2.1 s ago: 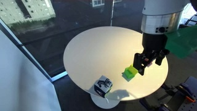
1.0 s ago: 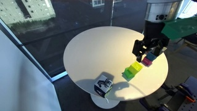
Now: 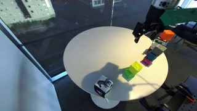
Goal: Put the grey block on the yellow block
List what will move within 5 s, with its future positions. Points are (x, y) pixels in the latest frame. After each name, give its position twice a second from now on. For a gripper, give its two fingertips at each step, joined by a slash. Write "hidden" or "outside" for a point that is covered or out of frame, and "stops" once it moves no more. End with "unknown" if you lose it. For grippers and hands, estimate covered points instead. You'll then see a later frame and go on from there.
gripper: (151, 40)/(136, 42) (155, 39)/(141, 41) (160, 40)/(147, 42) (165, 39)/(154, 43) (169, 39)/(160, 44) (169, 39)/(160, 44) (169, 40)/(160, 45) (169, 41)/(160, 46) (170, 43)/(161, 47) (167, 46)/(159, 51) (162, 49)/(156, 53)

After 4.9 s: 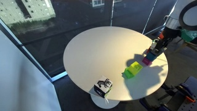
grey block: (159, 50) (158, 50) (158, 49) (156, 50) (152, 54) (146, 59) (139, 61) (137, 61) (137, 61) (137, 62) (138, 62)
gripper: (164, 48)/(157, 53) (160, 50)/(156, 53) (160, 48)/(156, 51) (159, 49)/(154, 52) (153, 52)/(148, 55) (148, 57)/(142, 61) (142, 60)/(136, 64) (138, 60)/(133, 64) (138, 60)/(133, 64) (139, 60)/(134, 64) (141, 61)/(136, 65)

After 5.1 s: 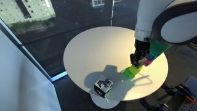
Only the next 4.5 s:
gripper: (141, 61)/(136, 65) (141, 61)/(136, 65) (142, 60)/(135, 66) (144, 58)/(134, 65) (144, 56)/(134, 62) (150, 51)/(140, 57) (163, 47)/(152, 53) (181, 43)/(170, 50) (190, 35)/(181, 43) (191, 34)/(182, 41)

